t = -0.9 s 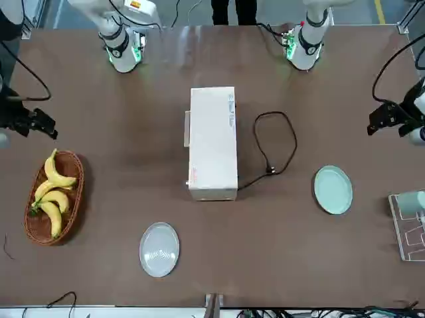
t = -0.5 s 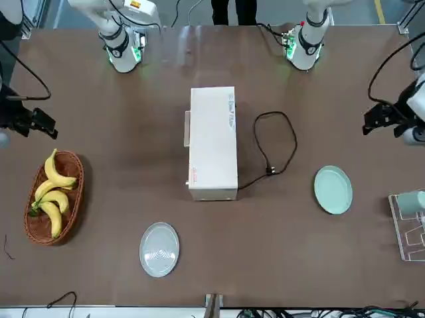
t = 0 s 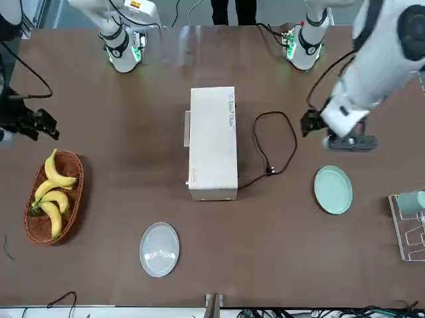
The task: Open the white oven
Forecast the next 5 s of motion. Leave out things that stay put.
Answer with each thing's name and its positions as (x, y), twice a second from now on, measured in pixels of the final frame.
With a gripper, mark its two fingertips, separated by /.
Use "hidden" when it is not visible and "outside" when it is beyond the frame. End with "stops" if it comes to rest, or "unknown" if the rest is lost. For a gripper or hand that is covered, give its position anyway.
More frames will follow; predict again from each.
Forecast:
white oven door: (189, 135) (189, 135) (189, 135) (189, 135) (189, 135) (189, 135) (189, 135) (187, 136) (183, 139) (180, 143) (177, 147)
left gripper: (58, 138)/(56, 125) (88, 159)/(85, 140) (127, 151)/(124, 134) (166, 144)/(163, 127) (179, 140)/(175, 123) (184, 138)/(181, 121) (186, 138)/(183, 121) (183, 139)/(180, 123) (175, 142)/(173, 128) (153, 153)/(151, 138) (127, 166)/(125, 149)
right gripper: (303, 136)/(302, 122) (244, 131)/(241, 119) (236, 133)/(234, 121) (227, 135)/(227, 123) stops

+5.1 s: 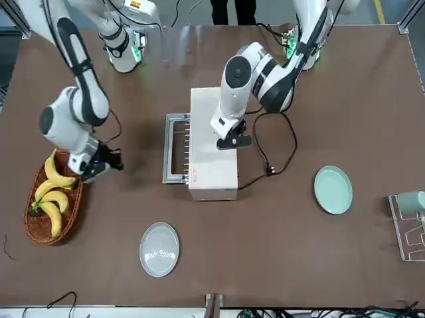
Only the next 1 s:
left gripper: (122, 168)/(120, 152) (83, 172)/(81, 161) (61, 146)/(59, 134)
right gripper: (227, 137)/(227, 125) (242, 135)/(241, 122) (293, 146)/(289, 133)

